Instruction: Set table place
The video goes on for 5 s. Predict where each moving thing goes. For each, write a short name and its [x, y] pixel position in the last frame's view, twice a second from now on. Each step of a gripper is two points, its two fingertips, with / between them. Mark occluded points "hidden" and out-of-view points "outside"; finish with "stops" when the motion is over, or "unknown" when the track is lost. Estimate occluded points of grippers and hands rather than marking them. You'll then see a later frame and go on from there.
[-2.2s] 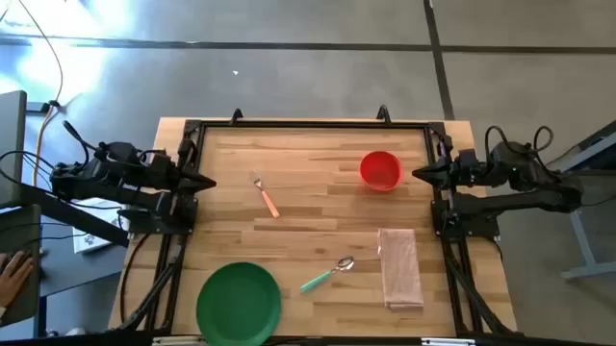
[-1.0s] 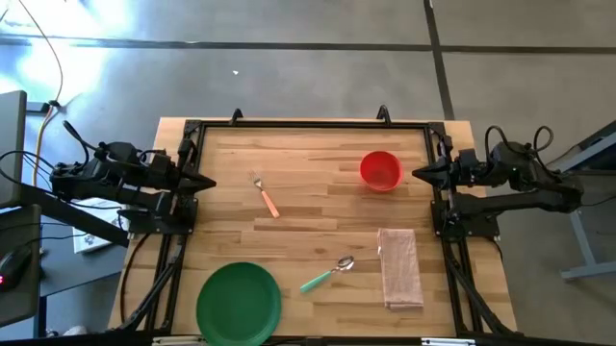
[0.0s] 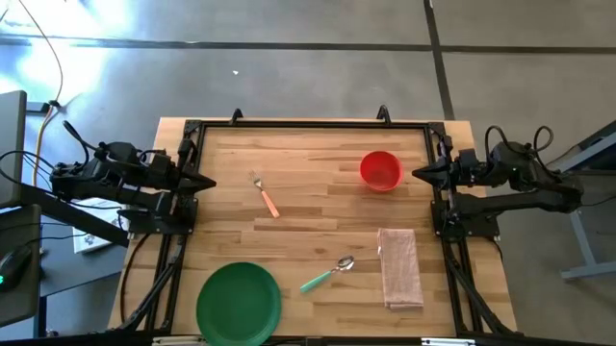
robot's left gripper: [217, 185]/[217, 185] [217, 185]/[217, 185] [218, 182]/[218, 182] [221, 164]/[221, 164] stops
robot's right gripper: [410, 173]/[410, 173] [411, 173]/[411, 173] [410, 173]/[410, 173] [413, 164]/[413, 164] [410, 154]/[410, 154] [395, 160]/[395, 160] [379, 161]/[382, 158] [402, 164]/[410, 160] [400, 167]/[407, 165] stops

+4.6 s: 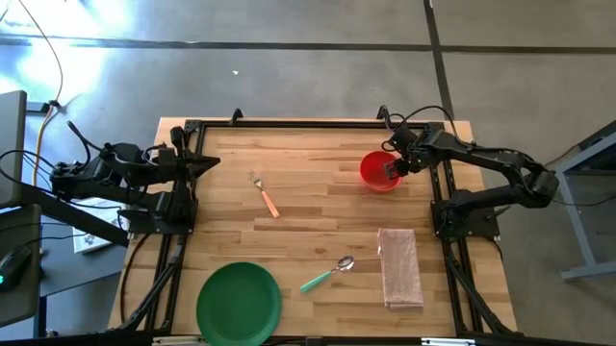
red bowl: [381, 171] [381, 171] [382, 171] [382, 171] [379, 170] [373, 166] [365, 151] [363, 152] [362, 158] stops
robot's left gripper: [222, 160]/[222, 160] [222, 160]/[222, 160] [222, 161]/[222, 161] [222, 161]/[222, 161] [222, 161]/[222, 161] [222, 161]/[222, 161] [260, 165]/[260, 165] [306, 170]/[306, 170] [337, 175]/[331, 178] [346, 173]/[336, 177] [343, 168]/[335, 175]
robot's right gripper: [399, 170]/[406, 168] [399, 169]/[406, 167] [399, 167]/[406, 165] [396, 166]/[403, 164] [396, 177]/[403, 175] [394, 173]/[394, 173] [375, 141]/[375, 141] [373, 141]/[374, 141] [371, 147]/[371, 147] stops

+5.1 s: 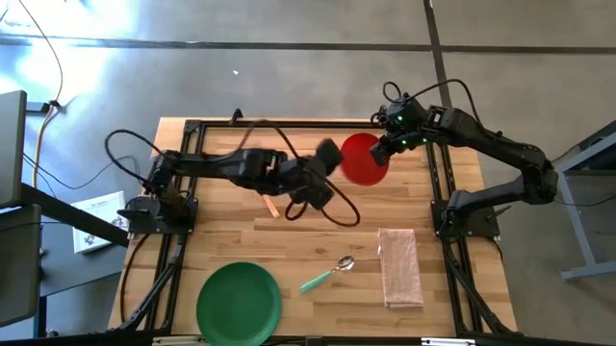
red bowl: [365, 160] [372, 154] [366, 156] [361, 159] [353, 163] [340, 178] [333, 178] [332, 178] [331, 178] [333, 177] [328, 176]
robot's left gripper: [338, 163]/[330, 170] [273, 126]/[272, 139] [252, 123]/[252, 137] [254, 126]/[253, 140] [283, 146]/[276, 156] [315, 179]/[306, 185] [323, 193]/[313, 197] [321, 194]/[315, 196] [314, 194]/[314, 194] stops
robot's right gripper: [374, 146]/[374, 146] [382, 142]/[382, 142] [382, 142]/[382, 142] [381, 143]/[381, 143] [363, 155]/[363, 155] [350, 168]/[350, 168] [342, 165]/[342, 165] [340, 164]/[340, 164] [340, 163]/[340, 163] [337, 166]/[342, 160] [360, 139]/[366, 132]

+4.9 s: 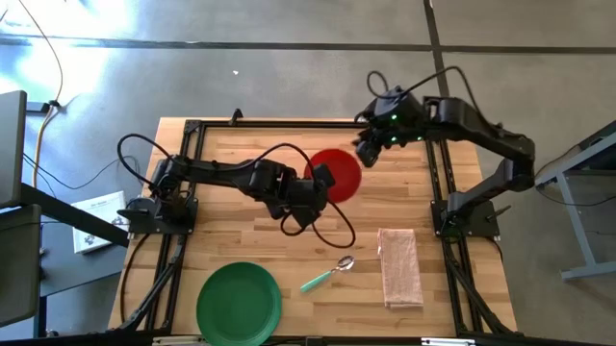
red bowl: [333, 176] [308, 175] [279, 201] [248, 243] [244, 265] [239, 288] [236, 302] stops
robot's left gripper: [312, 193]/[312, 193] [293, 198]/[293, 198] [275, 230]/[275, 230] [251, 274]/[251, 274] [218, 327]/[218, 327] [234, 330]/[234, 330] [238, 331]/[238, 331] [234, 331]/[233, 338] [223, 292]/[224, 305] [252, 243]/[251, 255] [282, 250]/[274, 257]
robot's right gripper: [354, 142]/[359, 135] [382, 133]/[389, 127] [385, 125]/[390, 120] [384, 127]/[389, 122] stops

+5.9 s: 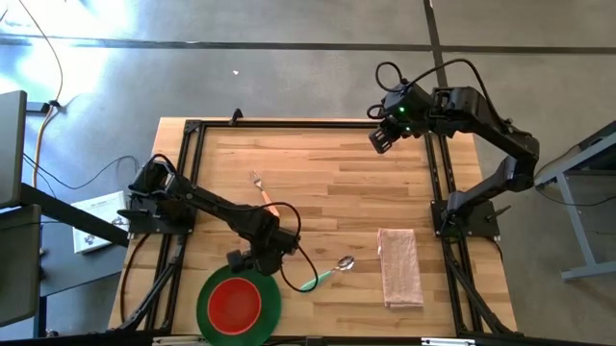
red bowl: [234, 306] [234, 306] [235, 306] [227, 299] [223, 286] [245, 278] [269, 264] [288, 250] [305, 234] [314, 227] [310, 230]
green plate: [239, 305] [239, 305] [239, 305] [234, 299] [235, 287] [256, 278] [279, 262] [298, 245] [314, 225] [322, 215] [318, 217]
robot's left gripper: [269, 266]/[259, 270] [272, 268]/[262, 271] [270, 269]/[260, 272] [263, 271]/[262, 272] [266, 270]/[265, 270] [291, 249]/[290, 250] [305, 232]/[304, 233] [318, 213]/[318, 214] [326, 186]/[326, 187] [321, 177]/[321, 178] [318, 183]/[318, 184]

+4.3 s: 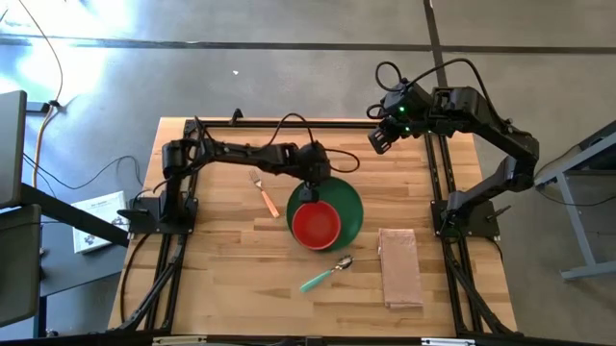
robot's left gripper: [324, 177]/[324, 179] [318, 182]/[318, 183] [319, 179]/[318, 186] [327, 166]/[325, 178] [290, 162]/[290, 174] [268, 196]/[273, 205] [267, 199]/[275, 206] [258, 195]/[268, 198] [263, 199]/[273, 199] stops
robot's right gripper: [377, 128]/[382, 124] [376, 129]/[382, 125] [376, 129]/[381, 125] [376, 129]/[381, 125] [377, 130]/[382, 126] [377, 131]/[382, 126] [377, 133]/[381, 127] [381, 118]/[385, 113] [383, 113]/[387, 106] [379, 116]/[382, 109] [375, 117]/[378, 110]

